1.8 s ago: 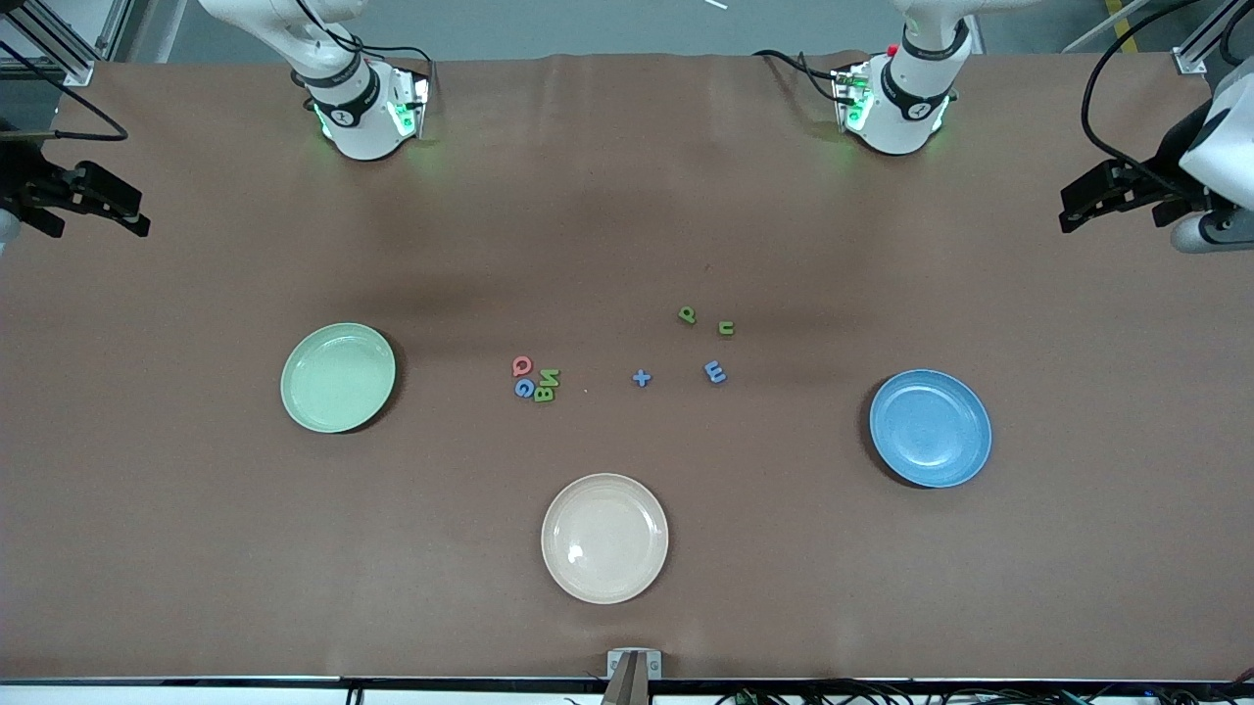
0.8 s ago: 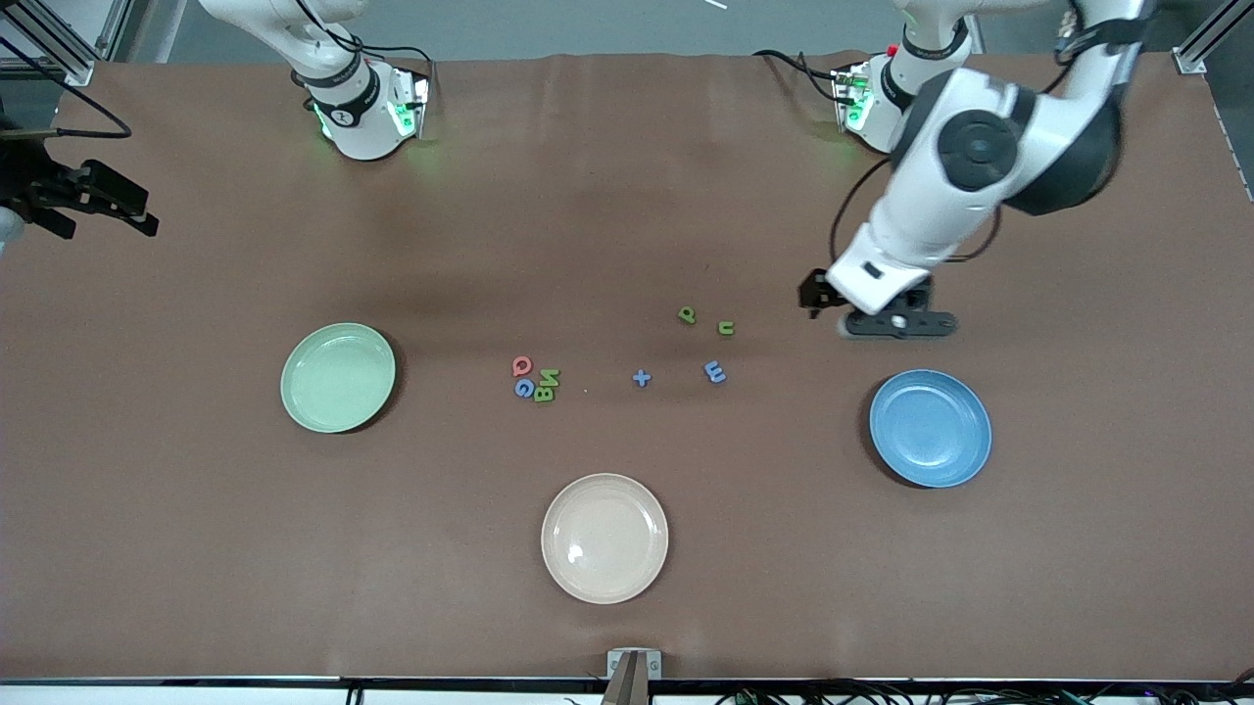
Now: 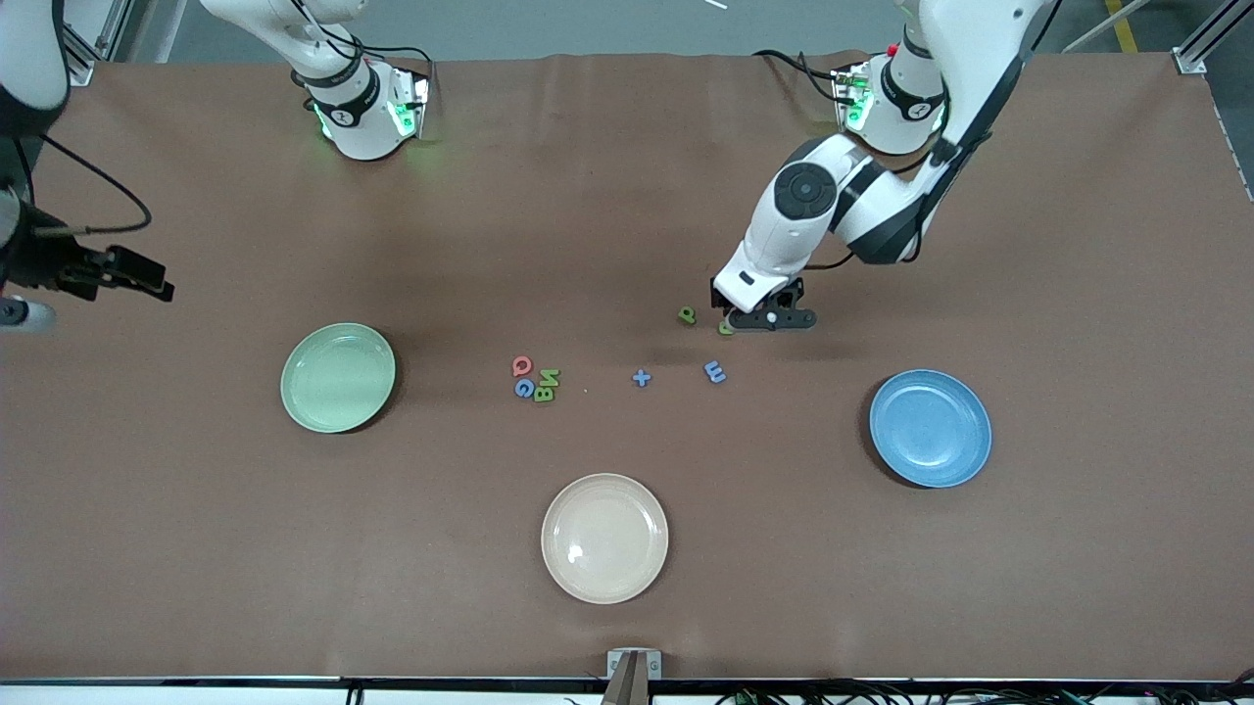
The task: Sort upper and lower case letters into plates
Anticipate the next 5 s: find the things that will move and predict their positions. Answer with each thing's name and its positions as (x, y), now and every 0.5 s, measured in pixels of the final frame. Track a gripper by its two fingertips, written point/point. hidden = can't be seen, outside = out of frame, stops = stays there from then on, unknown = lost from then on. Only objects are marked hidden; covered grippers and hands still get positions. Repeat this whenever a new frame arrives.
green lowercase letter u: (725, 327) hidden hidden hidden hidden (913, 437) stops
red uppercase letter Q: (521, 366) (521, 366) (521, 366) (521, 366) (521, 366) (521, 366) (521, 366) hidden hidden hidden (342, 353)
robot's left gripper: (725, 313)/(761, 313) (708, 327)/(741, 325) (714, 332)/(735, 331) (733, 351)/(747, 350) (873, 420)/(890, 418) (917, 433)/(945, 427) (847, 425)/(897, 409) (720, 390)/(758, 370) (698, 371)/(720, 356) (712, 378)/(724, 370) (764, 415)/(775, 405)
robot's right gripper: (102, 297)/(171, 297) (187, 332)/(249, 341) (388, 334)/(440, 351) (464, 328)/(512, 343) (492, 339)/(536, 353) (503, 352)/(540, 363) (513, 363)/(540, 371) (516, 365)/(534, 370) (439, 366)/(459, 369) (334, 353)/(353, 353) (337, 348)/(355, 348)

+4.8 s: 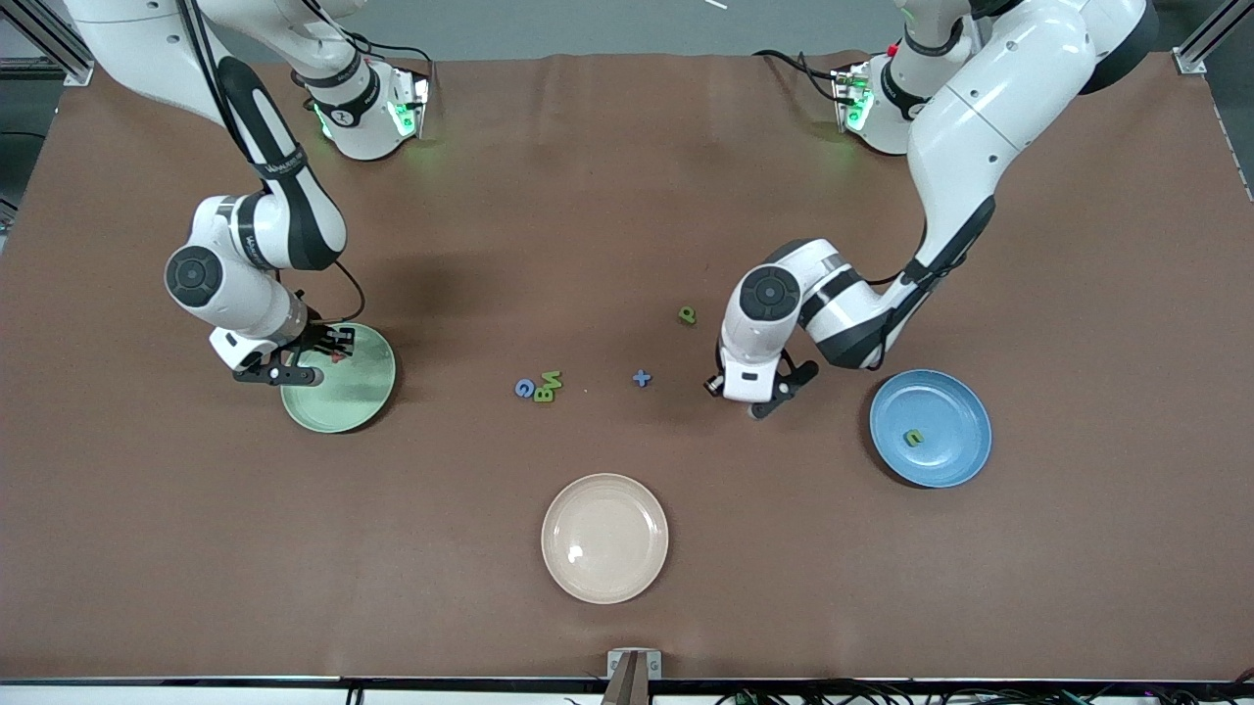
green lowercase letter p: (686, 315) (686, 315) (686, 315) (686, 315) (686, 315) hidden hidden hidden hidden hidden (796, 411)
robot's left gripper: (726, 387)/(737, 378) (839, 450)/(851, 439) (914, 447)/(926, 437) (917, 434)/(943, 410) (803, 392)/(842, 362) (707, 344)/(738, 317) (681, 323)/(704, 299) (676, 317)/(694, 295) (676, 320)/(691, 303) (700, 354)/(709, 344) (809, 422)/(819, 411)
robot's right gripper: (330, 351)/(348, 351) (337, 347)/(360, 348) (322, 362)/(372, 366) (402, 381)/(452, 393) (450, 404)/(498, 420) (486, 401)/(531, 418) (496, 392)/(540, 408) (499, 374)/(540, 388) (503, 376)/(536, 387) (504, 381)/(537, 393) (510, 387)/(530, 394)

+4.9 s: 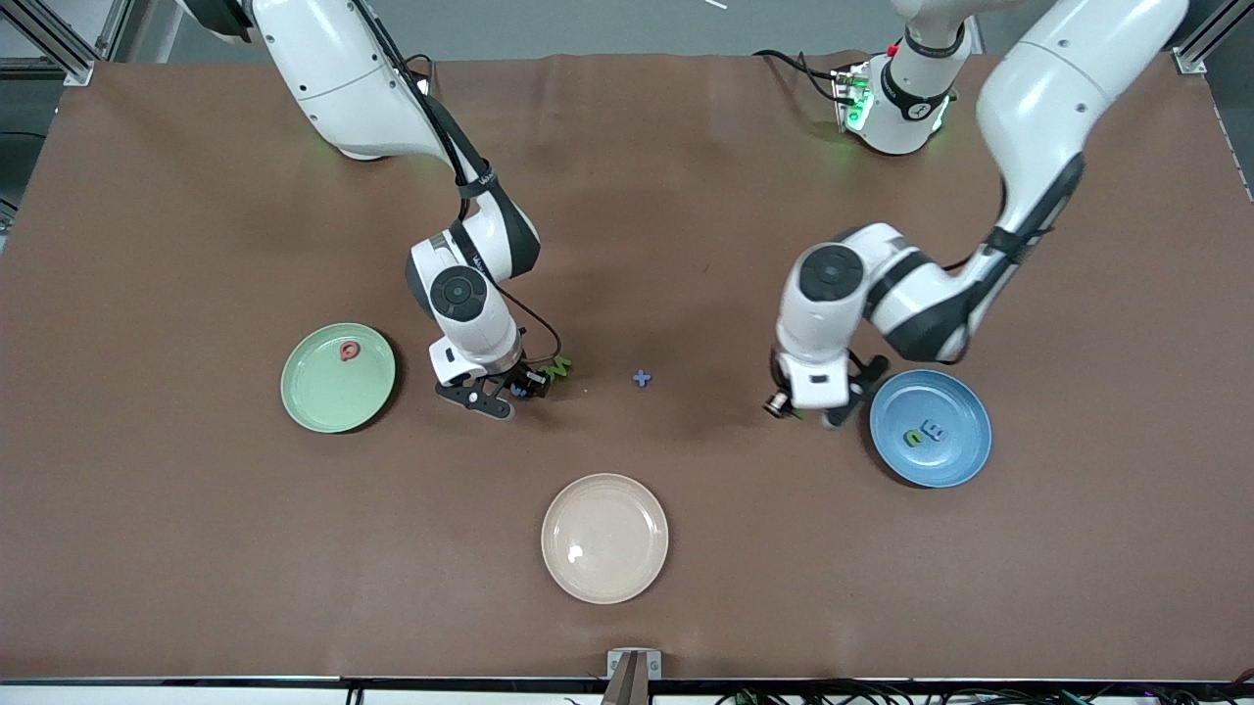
green lowercase letter p: (796, 411) hidden hidden (960, 443) stops
blue uppercase letter G: (517, 388) hidden hidden hidden (369, 363) (370, 364) hidden hidden hidden (370, 364) (370, 364)
robot's left gripper: (787, 412)/(796, 401) (901, 442)/(911, 431) (945, 442)/(966, 419) (802, 415)/(841, 386) (681, 384)/(712, 364) (645, 377)/(671, 355) (638, 384)/(659, 363) (630, 385)/(648, 365) (636, 383)/(646, 372) (646, 402)/(655, 391) (766, 452)/(774, 437)
robot's right gripper: (509, 385)/(533, 393) (471, 395)/(488, 401) (376, 373)/(395, 376) (358, 360)/(376, 362) (356, 364)/(374, 366) (354, 364)/(379, 367) (367, 366)/(417, 377) (460, 374)/(505, 391) (498, 371)/(539, 395) (525, 356)/(562, 380) (528, 362)/(558, 381)

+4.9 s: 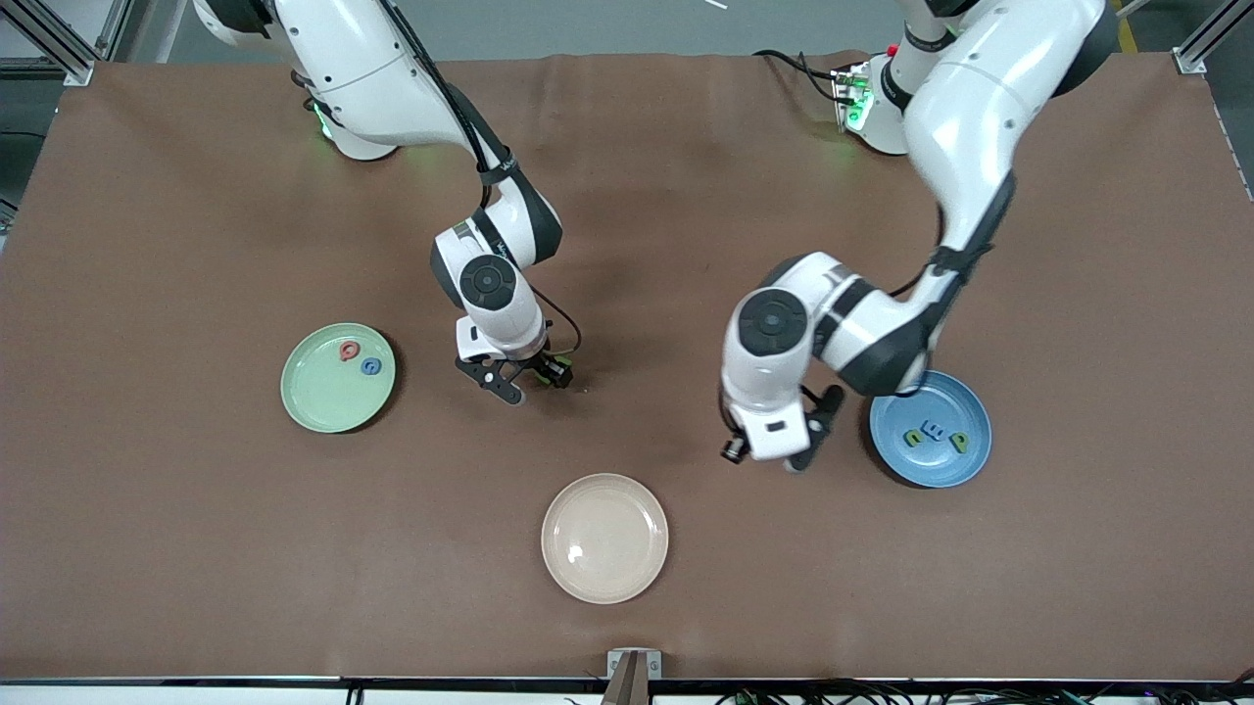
green uppercase letter B: (547, 374) (532, 377) hidden hidden (310, 374) (316, 373) stops
robot's left gripper: (743, 448)/(751, 434) (881, 445)/(891, 432) (941, 428)/(951, 417) (943, 437)/(970, 408) (995, 452)/(1051, 423) (1046, 419)/(1121, 398) (1031, 367)/(1112, 349) (1082, 290)/(1162, 278) (1060, 260)/(1141, 253) stops
robot's right gripper: (526, 360)/(559, 381) (534, 370)/(549, 379) (430, 376)/(448, 383) (303, 378)/(322, 380) (297, 377)/(314, 378) (310, 372)/(329, 373) (314, 364)/(362, 370) (462, 337)/(509, 353) (520, 351)/(563, 372) (543, 353)/(581, 373) (555, 361)/(570, 369)

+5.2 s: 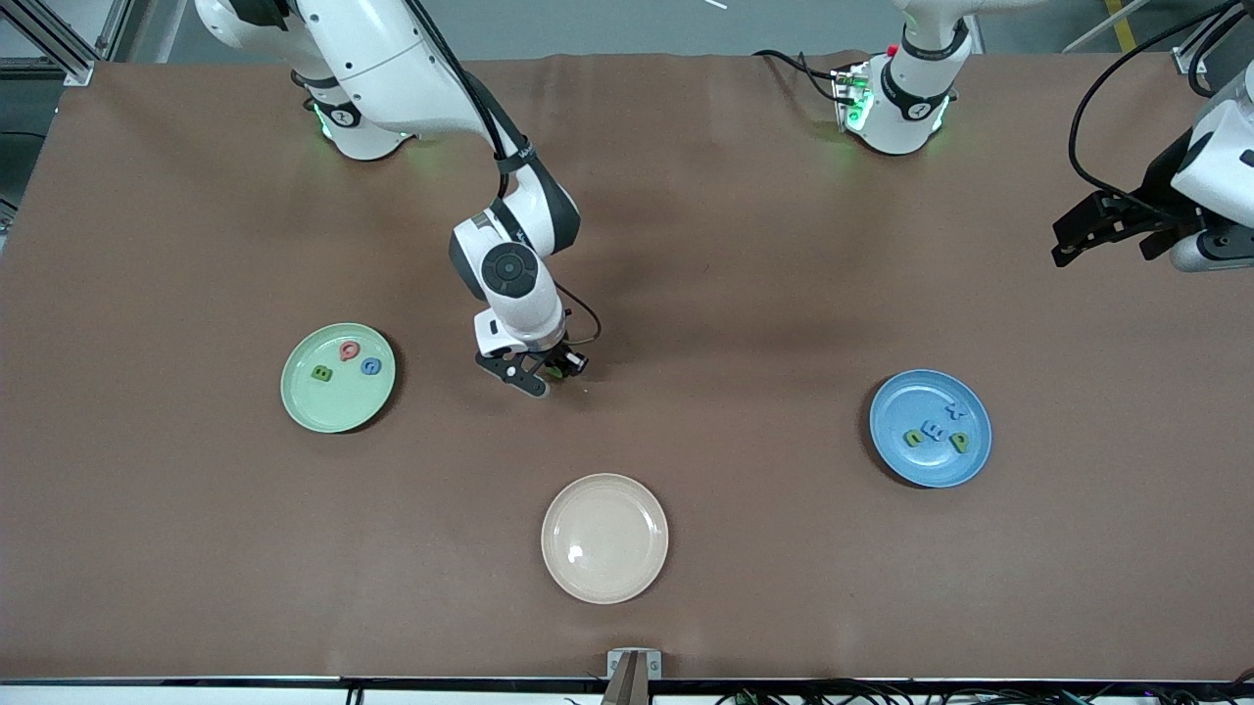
green uppercase letter N: (553, 370) (479, 378) (406, 385) (332, 393) (335, 390) stops
robot's left gripper: (1057, 262)/(1138, 256) (1058, 262)/(1139, 255) (1059, 261)/(1140, 254) (1042, 259)/(1124, 255) (1013, 256)/(1096, 256) (1012, 262)/(1093, 262) (1013, 263)/(1094, 263) (1013, 263)/(1094, 263) (1021, 258)/(1104, 260) (1030, 248)/(1114, 249) (1033, 246)/(1117, 247)
robot's right gripper: (551, 363)/(567, 371) (467, 377)/(485, 384) (340, 393)/(359, 396) (319, 392)/(337, 394) (331, 384)/(348, 385) (320, 381)/(358, 384) (278, 373)/(332, 375) (177, 337)/(242, 341) (104, 332)/(173, 341) (86, 341)/(157, 350) (89, 325)/(161, 331)

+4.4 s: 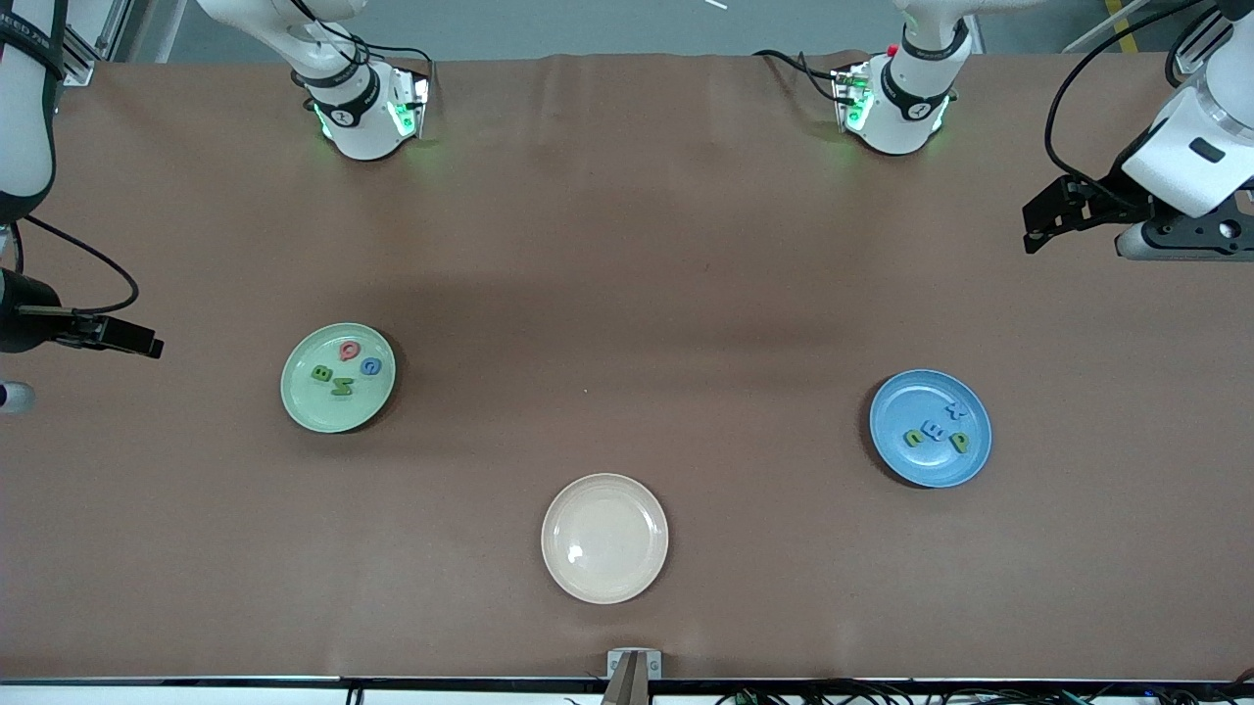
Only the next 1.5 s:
robot's left gripper: (1029, 249)/(1112, 250) (1033, 246)/(1116, 247) (1039, 246)/(1124, 249) (1081, 254)/(1168, 254)
robot's right gripper: (87, 341)/(158, 350) (90, 328)/(162, 335) (74, 296)/(147, 300) (80, 265)/(153, 267)

